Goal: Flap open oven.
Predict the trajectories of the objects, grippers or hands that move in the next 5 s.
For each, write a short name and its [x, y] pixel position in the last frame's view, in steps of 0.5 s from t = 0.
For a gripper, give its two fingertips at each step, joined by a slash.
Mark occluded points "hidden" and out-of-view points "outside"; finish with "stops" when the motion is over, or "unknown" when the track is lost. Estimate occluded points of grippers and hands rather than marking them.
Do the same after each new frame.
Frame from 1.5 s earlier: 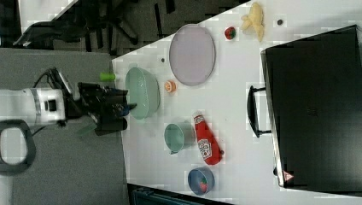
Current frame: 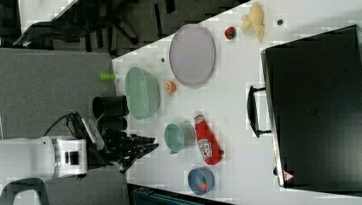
oven door with black handle: [268, 110] [268, 110] [268, 110] [268, 110] [268, 110] [267, 110] [261, 110] [259, 110] stops
robot gripper: [158, 145]/[155, 139] [198, 132]/[198, 127] [237, 121]/[239, 117] [256, 120]/[258, 116] [264, 118]/[266, 115] [264, 116]/[266, 113] [253, 113]/[254, 111] [249, 113]/[250, 110] [247, 113]/[247, 110] [241, 112]/[241, 109] [210, 117]/[209, 114]

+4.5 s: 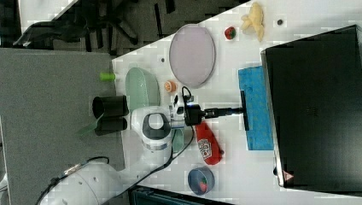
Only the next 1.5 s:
robot gripper: [243, 112]/[243, 109] [211, 117]/[210, 114] [179, 123]/[177, 118] [156, 127]/[154, 121]

